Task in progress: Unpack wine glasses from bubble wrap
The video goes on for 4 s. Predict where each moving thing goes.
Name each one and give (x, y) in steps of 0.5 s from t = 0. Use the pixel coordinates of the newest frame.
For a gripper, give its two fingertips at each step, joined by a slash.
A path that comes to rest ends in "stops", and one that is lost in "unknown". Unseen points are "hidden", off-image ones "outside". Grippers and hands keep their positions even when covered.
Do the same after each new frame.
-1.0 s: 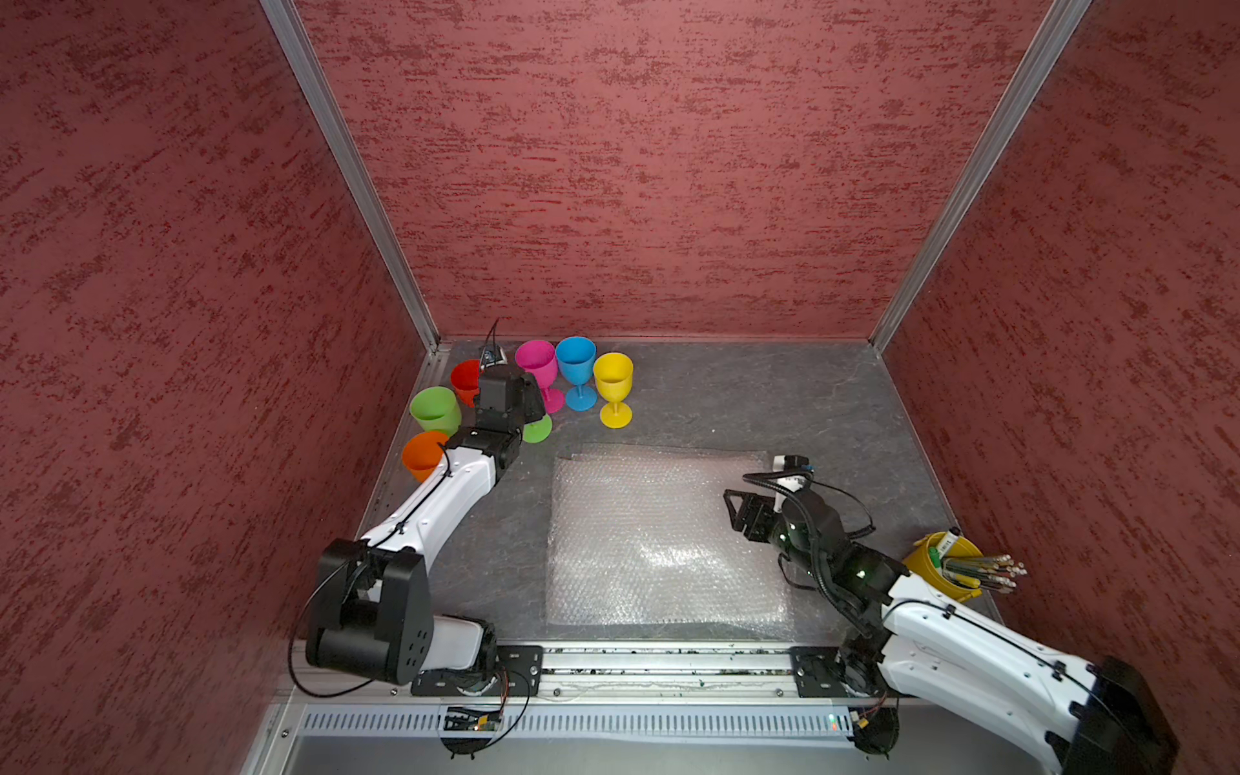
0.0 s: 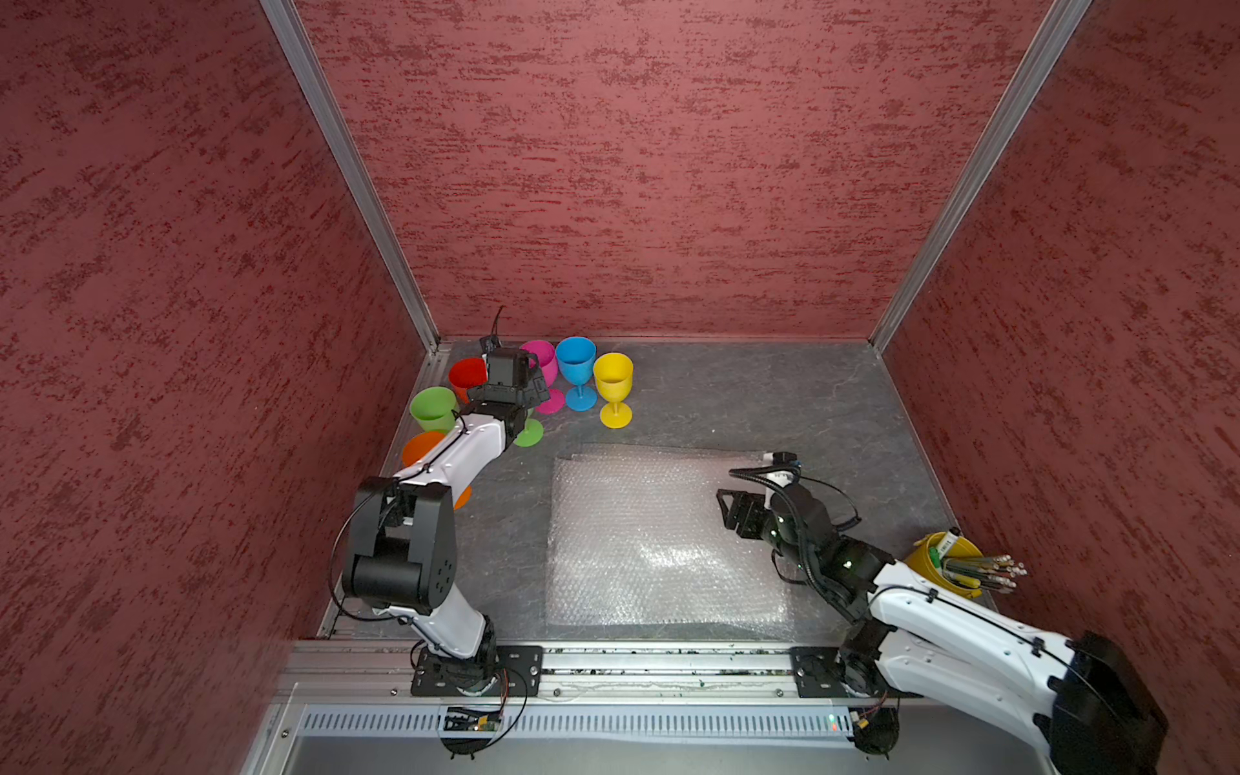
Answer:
robot's left gripper: (486, 391)/(531, 377) (478, 398)/(529, 381) (469, 475)/(518, 466) (477, 441)/(525, 436) (482, 430)/(528, 425) stops
robot's right gripper: (717, 494)/(748, 497) (742, 447)/(785, 450) (772, 471)/(826, 467) (812, 454)/(865, 463) (829, 429)/(880, 440) (813, 436)/(861, 440) (809, 425)/(856, 429) stops

